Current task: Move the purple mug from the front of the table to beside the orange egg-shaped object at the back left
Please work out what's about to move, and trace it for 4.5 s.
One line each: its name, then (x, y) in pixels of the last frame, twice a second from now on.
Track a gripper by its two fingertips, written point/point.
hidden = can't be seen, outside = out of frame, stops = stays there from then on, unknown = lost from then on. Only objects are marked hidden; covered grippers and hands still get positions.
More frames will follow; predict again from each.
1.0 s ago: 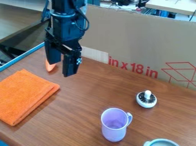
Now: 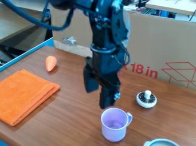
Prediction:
purple mug: (115, 124) (115, 125) (115, 126) (114, 124) (96, 94) (70, 63) (64, 60) (65, 66) (65, 71) (66, 73)
black robot gripper: (92, 91)/(107, 107) (98, 104)/(109, 116) (104, 118)/(112, 124) (104, 118)/(109, 121) (86, 88)/(90, 92) (60, 59)/(64, 63) (54, 57)/(58, 60) (55, 64)/(60, 66) (56, 69)/(60, 70) (55, 57)/(65, 61)

